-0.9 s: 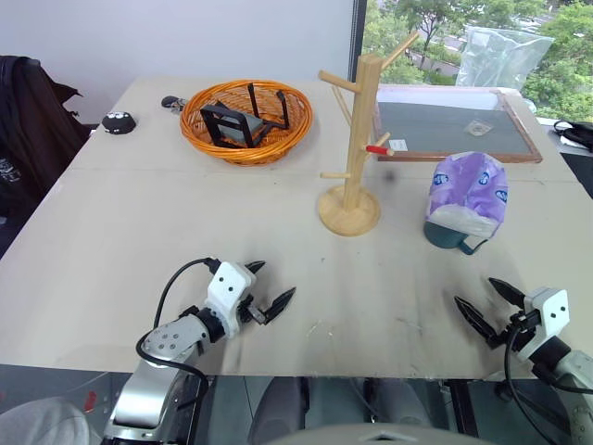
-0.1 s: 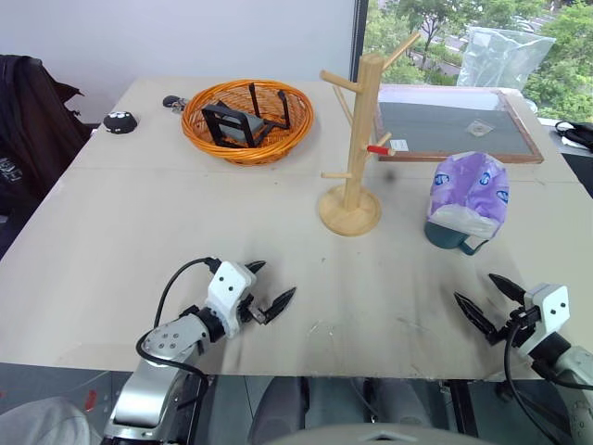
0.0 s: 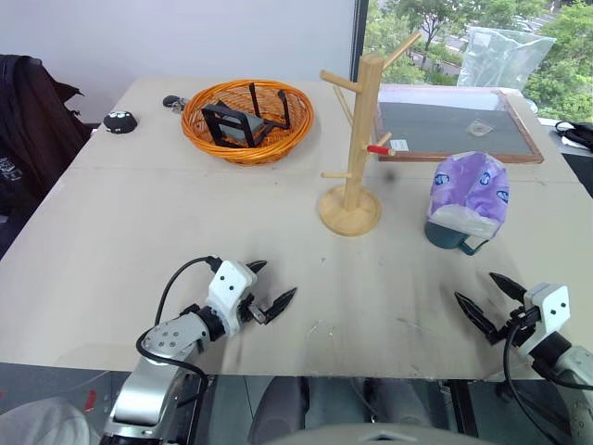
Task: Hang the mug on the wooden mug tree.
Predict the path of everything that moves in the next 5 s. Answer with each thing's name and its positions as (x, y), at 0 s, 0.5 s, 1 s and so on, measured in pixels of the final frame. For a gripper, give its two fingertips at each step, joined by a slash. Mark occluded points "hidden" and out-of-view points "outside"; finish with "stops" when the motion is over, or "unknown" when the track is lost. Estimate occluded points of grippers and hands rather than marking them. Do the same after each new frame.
purple tissue pack: (468, 195) (468, 195) (470, 195) (479, 173) (584, 208) (572, 264) stops
teal mug with yellow interior: (461, 219) (461, 219) (461, 219) (461, 219) (461, 219) (461, 219) (461, 219) (458, 218) (443, 218) (415, 201) (391, 191)
left gripper: (268, 261)/(297, 287) (309, 222)/(334, 262) (322, 220)/(345, 263) (325, 217)/(349, 262) (369, 237)/(383, 292) (370, 257)/(379, 315) (355, 240)/(367, 295) (354, 235)/(367, 290) (345, 218)/(364, 268) (319, 201)/(342, 247) (303, 197)/(331, 240)
right gripper: (454, 292)/(489, 273) (471, 236)/(523, 207) (440, 230)/(474, 197) (460, 202)/(478, 195) (567, 221)/(582, 216) (569, 254)/(591, 252) (489, 246)/(523, 248) (473, 236)/(496, 235) (465, 225)/(477, 221) (438, 196)/(446, 190) (411, 179)/(418, 169)

